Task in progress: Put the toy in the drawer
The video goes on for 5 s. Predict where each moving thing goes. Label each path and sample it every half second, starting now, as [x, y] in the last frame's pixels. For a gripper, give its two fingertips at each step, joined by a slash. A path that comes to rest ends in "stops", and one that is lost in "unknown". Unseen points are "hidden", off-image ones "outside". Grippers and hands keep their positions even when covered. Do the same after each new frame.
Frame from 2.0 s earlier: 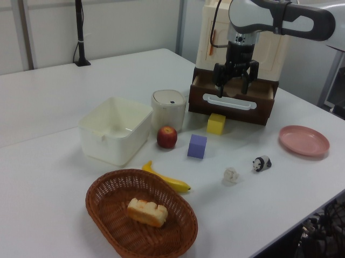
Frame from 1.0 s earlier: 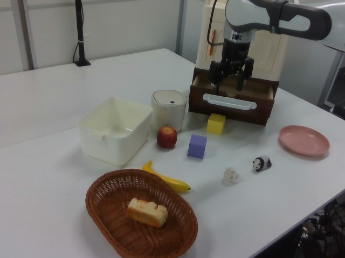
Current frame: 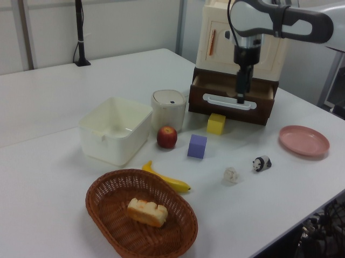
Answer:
gripper: [246, 92]/[241, 103] [247, 113]/[249, 127] [259, 119]/[268, 134] [252, 135]/[264, 148] [251, 139]/[263, 152] [255, 141]/[268, 153] [260, 145]/[268, 158] [264, 151]/[275, 163] [265, 153]/[275, 165] [263, 155]/[274, 166] [258, 151]/[269, 162]

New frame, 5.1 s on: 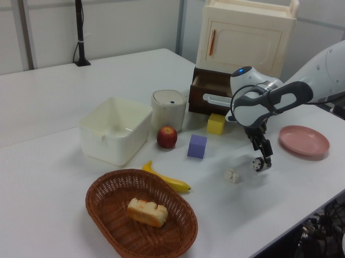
black and white panda toy: [262, 163] [262, 163] [262, 163] [260, 162] [260, 162] [258, 156] [247, 137] [231, 114] [231, 91] [232, 85] [237, 92]
gripper: [258, 150]/[268, 161] [257, 149]/[266, 162] [258, 153]/[267, 165] [261, 158]/[265, 163] [261, 158]/[265, 163] [259, 154]/[264, 160] [246, 135]/[248, 141] [230, 112]/[227, 117] [237, 88]/[232, 92] [236, 85]/[230, 87] [249, 83]/[242, 85]

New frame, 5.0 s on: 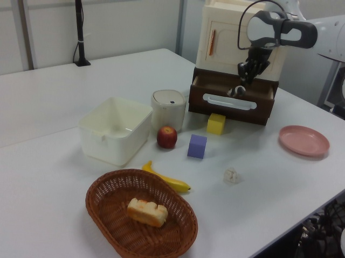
black and white panda toy: [237, 92] [237, 92] [237, 92] [237, 92] [237, 92] [237, 92] [236, 91] [237, 89] [237, 82] [239, 83] [247, 85]
gripper: [249, 83]/[242, 85] [251, 81]/[250, 82] [250, 82]/[247, 82] [253, 83]/[241, 86] [246, 92]/[233, 95] [243, 93]/[232, 95] [241, 92]/[233, 94] [242, 91]/[234, 93] [241, 81]/[234, 83] [243, 84]/[236, 85] [249, 83]/[242, 85]

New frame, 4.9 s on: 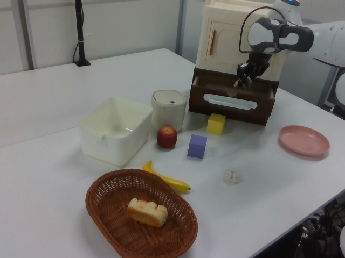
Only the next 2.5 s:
black and white panda toy: [243, 82] [256, 90] [256, 92] [250, 94] stops
gripper: [248, 83]/[240, 85] [253, 80]/[241, 82] [248, 82]/[231, 86] [235, 74]/[215, 72] [240, 80]/[218, 84] [241, 91]/[221, 97]

